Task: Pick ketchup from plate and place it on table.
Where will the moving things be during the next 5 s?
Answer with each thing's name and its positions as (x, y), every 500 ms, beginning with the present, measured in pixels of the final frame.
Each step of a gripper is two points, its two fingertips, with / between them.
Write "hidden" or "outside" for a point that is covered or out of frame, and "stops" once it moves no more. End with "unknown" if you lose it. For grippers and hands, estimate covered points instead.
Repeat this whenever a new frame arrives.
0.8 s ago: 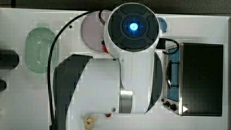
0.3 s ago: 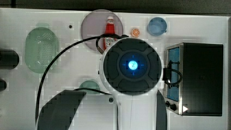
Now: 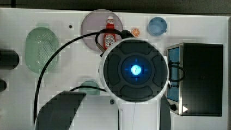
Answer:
red ketchup bottle: (110, 35) (110, 35) hidden hidden hidden hidden (108, 33) (109, 33) (111, 31) (116, 36) (126, 51)
gripper: (131, 80)/(112, 60) (130, 67)/(110, 54) (123, 58)/(106, 49) (117, 50)/(100, 46) (117, 45)/(101, 42) (117, 43)/(102, 41) (115, 44)/(101, 43) (114, 43)/(103, 42) (115, 42)/(104, 41) (121, 40)/(107, 38) (131, 60)/(115, 56)

